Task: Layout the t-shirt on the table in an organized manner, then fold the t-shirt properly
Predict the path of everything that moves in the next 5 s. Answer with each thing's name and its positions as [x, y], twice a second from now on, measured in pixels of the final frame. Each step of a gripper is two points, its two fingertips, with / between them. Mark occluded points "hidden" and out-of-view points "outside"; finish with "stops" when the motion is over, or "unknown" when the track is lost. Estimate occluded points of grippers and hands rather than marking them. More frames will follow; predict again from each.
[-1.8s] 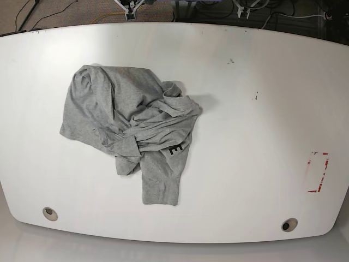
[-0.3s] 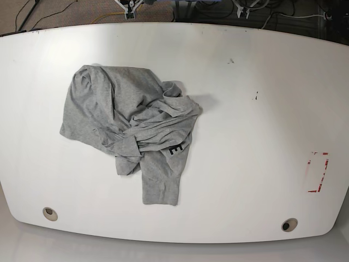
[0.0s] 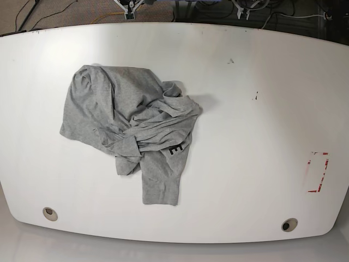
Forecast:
robot's left gripper: [240, 2]/[233, 1] [240, 2]/[234, 1] [246, 0]/outside [245, 1]/[238, 0] [245, 1]/[239, 0] [252, 4]/[245, 2] outside outside outside outside [297, 9]/[289, 7]
robot's right gripper: [141, 3]/[135, 3] [142, 3]/[136, 3] [146, 3]/[139, 3] [145, 3]/[139, 4] [145, 6]/[139, 6] outside outside outside outside outside [122, 9]/[114, 9]

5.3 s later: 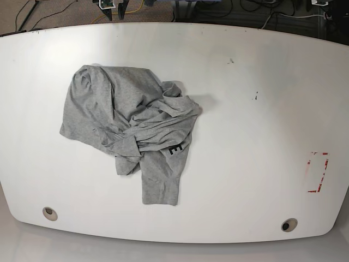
grey t-shirt: [133, 124] [133, 124] [133, 124] [133, 124] [133, 124] [133, 124] [133, 124] [133, 124] [133, 124] [132, 126] [135, 131]
robot's left gripper: [311, 15]/[302, 14] [318, 32]/[309, 32] [320, 51]/[310, 52] [325, 64]/[305, 66] [325, 69]/[306, 71] [322, 69]/[303, 70] [322, 69]/[303, 70] [322, 69]/[303, 70] [316, 72]/[296, 72] [307, 72]/[287, 72] [294, 80]/[274, 78]
robot's right gripper: [119, 21]/[110, 21] [117, 41]/[108, 42] [121, 65]/[112, 65] [165, 73]/[134, 81] [191, 84]/[159, 98] [199, 96]/[172, 113] [196, 99]/[177, 113] [193, 107]/[180, 116] [186, 110]/[185, 111] [187, 126]/[186, 127] [188, 177]/[187, 178]

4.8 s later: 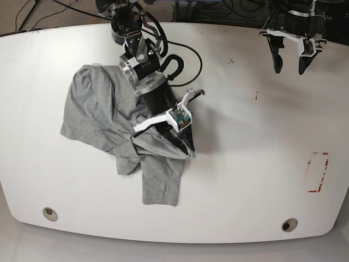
grey t-shirt: [132, 127] [140, 136] [164, 156] [175, 171] [184, 179] [191, 182] [198, 185] [200, 187] [201, 189] [199, 188] [195, 186]
robot's left gripper: [300, 75]/[280, 74] [282, 91]/[262, 87] [273, 101]/[253, 96] [256, 105]/[237, 99] [242, 107]/[224, 101] [216, 107]/[199, 98] [192, 106]/[176, 96] [177, 110]/[162, 99] [169, 113]/[161, 107] [173, 108]/[172, 108] [217, 131]/[217, 130]
robot's right gripper: [188, 156]/[186, 157] [189, 212]/[187, 213] outside outside outside outside outside outside outside outside outside

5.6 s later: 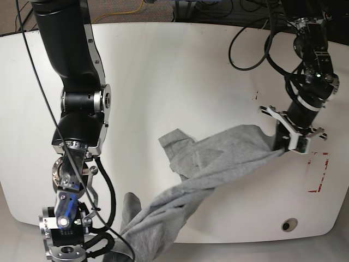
grey t-shirt: [191, 184] [207, 193] [224, 202] [240, 212] [213, 186] [185, 161] [191, 136] [192, 124] [197, 136] [214, 166] [236, 206]
robot's left gripper: [282, 158]/[281, 158] [326, 179]/[326, 178] outside outside [347, 207]/[347, 207] [330, 154]/[330, 154] [321, 103]/[321, 103] [317, 87]/[317, 87] [330, 140]/[330, 139] outside outside
robot's right gripper: outside outside outside outside outside [59, 190]/[58, 191] [68, 132]/[66, 133] [74, 110]/[72, 110] [67, 150]/[66, 150] [57, 205]/[56, 206] outside

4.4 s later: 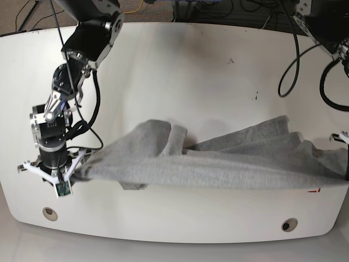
grey t-shirt: [210, 158] [231, 198] [241, 219] [242, 228] [228, 211] [205, 180] [191, 149] [193, 128] [195, 112] [196, 106] [196, 105]
robot's left gripper: outside outside outside outside outside [328, 186]/[327, 186] [324, 125]/[323, 125] [327, 88]/[326, 88] [323, 71]/[322, 71] [329, 73]/[312, 67] [332, 89]/[314, 84]
robot's right gripper: [59, 192]/[57, 192] [50, 260]/[48, 260] outside outside outside [52, 183]/[50, 184] [60, 141]/[59, 141] [70, 98]/[68, 99] [79, 82]/[77, 83] [92, 74]/[68, 81] [86, 100]/[61, 103]

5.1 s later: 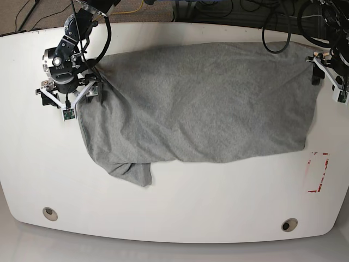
robot's left gripper: [333, 93]/[315, 88] [345, 134]/[327, 131] outside/[334, 151] outside/[331, 149] [348, 150]/[330, 148] [334, 146]/[319, 148] [320, 150]/[306, 153] [311, 150]/[297, 153] [305, 150]/[296, 152] [293, 150]/[291, 150] [292, 151]/[292, 151]
robot's right gripper: [85, 104]/[60, 106] [90, 127]/[66, 128] [94, 150]/[73, 148] [103, 153]/[83, 151] [106, 153]/[95, 152] [102, 152]/[100, 152] [101, 152]/[99, 152] [101, 152]/[100, 152] [101, 152]/[99, 152] [101, 152]/[99, 152] [97, 157]/[95, 157]

